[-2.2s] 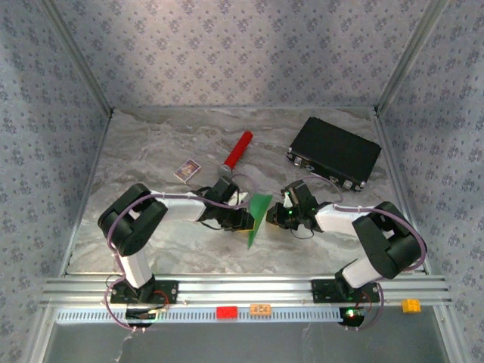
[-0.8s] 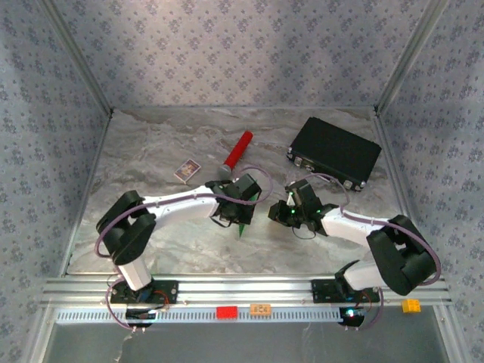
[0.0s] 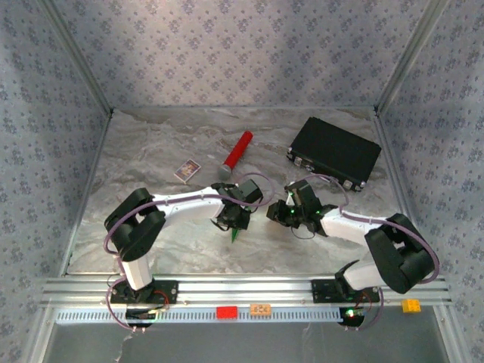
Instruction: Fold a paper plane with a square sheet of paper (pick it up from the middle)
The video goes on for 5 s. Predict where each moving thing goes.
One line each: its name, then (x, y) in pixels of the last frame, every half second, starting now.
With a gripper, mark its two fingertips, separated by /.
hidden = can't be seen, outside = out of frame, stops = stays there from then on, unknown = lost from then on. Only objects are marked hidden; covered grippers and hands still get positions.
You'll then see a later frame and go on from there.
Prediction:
robot's left gripper: (236, 223)/(238, 224) (237, 223)/(238, 223) (237, 223)/(239, 224) (239, 215)/(245, 216) (241, 215)/(247, 217) (237, 218)/(245, 220) (237, 217)/(245, 220) (238, 214)/(247, 218) stops
robot's right gripper: (267, 214)/(271, 216) (252, 207)/(258, 211) (251, 209)/(254, 211) stops

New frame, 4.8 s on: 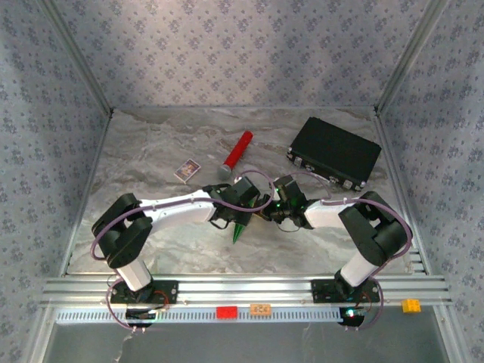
robot's left gripper: (238, 212)/(246, 215) (238, 213)/(245, 215) (238, 220)/(246, 222) (236, 222)/(243, 225) (237, 221)/(240, 223) (237, 221)/(241, 222) (238, 221)/(241, 221) (238, 221)/(241, 222) (240, 222)/(240, 222) (234, 221)/(234, 221) (233, 225)/(233, 225)
robot's right gripper: (252, 211)/(252, 211) (252, 211)/(252, 211) (252, 211)/(252, 211) (252, 211)/(252, 211) (252, 211)/(252, 211) (252, 211)/(252, 211) (252, 211)/(252, 211) (252, 211)/(252, 211) (252, 208)/(255, 210) (263, 208)/(266, 210) (263, 209)/(267, 211)

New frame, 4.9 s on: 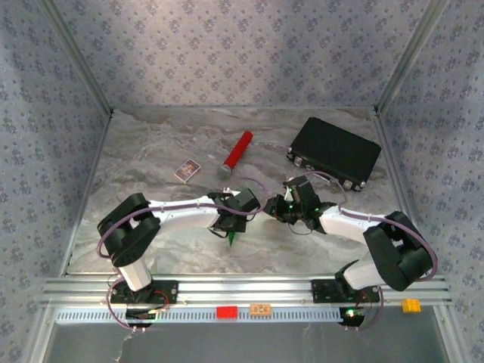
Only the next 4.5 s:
robot's left gripper: (233, 224)/(233, 224) (233, 225)/(234, 225) (232, 226)/(234, 226) (232, 225)/(237, 226) (231, 226)/(240, 226) (229, 227)/(239, 227) (227, 216)/(238, 216) (165, 193)/(191, 187) (123, 188)/(149, 180) (131, 183)/(157, 179)
robot's right gripper: (263, 209)/(267, 211) (263, 208)/(267, 211) (263, 209)/(267, 211) (263, 209)/(267, 211) (264, 210)/(268, 212) (267, 208)/(271, 210) (284, 200)/(293, 205) (315, 182)/(338, 184) (322, 180)/(344, 179) (317, 177)/(342, 175)

